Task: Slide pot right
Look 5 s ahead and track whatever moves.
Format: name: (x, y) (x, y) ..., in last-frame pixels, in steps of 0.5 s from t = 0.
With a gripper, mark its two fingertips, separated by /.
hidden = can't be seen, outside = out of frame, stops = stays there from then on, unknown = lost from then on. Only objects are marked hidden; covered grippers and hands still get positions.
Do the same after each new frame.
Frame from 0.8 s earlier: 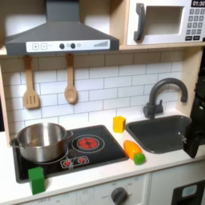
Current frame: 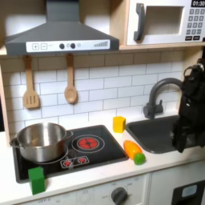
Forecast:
gripper: (179, 149)/(197, 144) (158, 142)/(175, 137) (140, 135)/(157, 130) (123, 128)/(139, 124) (106, 125)/(122, 122) (92, 124)/(108, 120) (76, 121)/(93, 118) (65, 122)/(81, 118) (51, 123)/(67, 119) (44, 126)/(60, 122) (39, 129)/(55, 125)

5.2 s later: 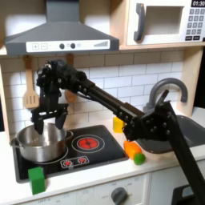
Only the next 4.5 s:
steel pot: (42, 142) (42, 142) (42, 142) (42, 142) (45, 141) (52, 139) (60, 140) (71, 140) (84, 140) (95, 141)
gripper: (38, 131)/(54, 126) (37, 134)/(53, 129) (37, 138)/(53, 134) (37, 142)/(53, 138) (41, 147)/(57, 142) (48, 146)/(64, 141) (57, 144)/(73, 139) (67, 143)/(83, 139) (79, 144)/(95, 140) (92, 145)/(108, 142)

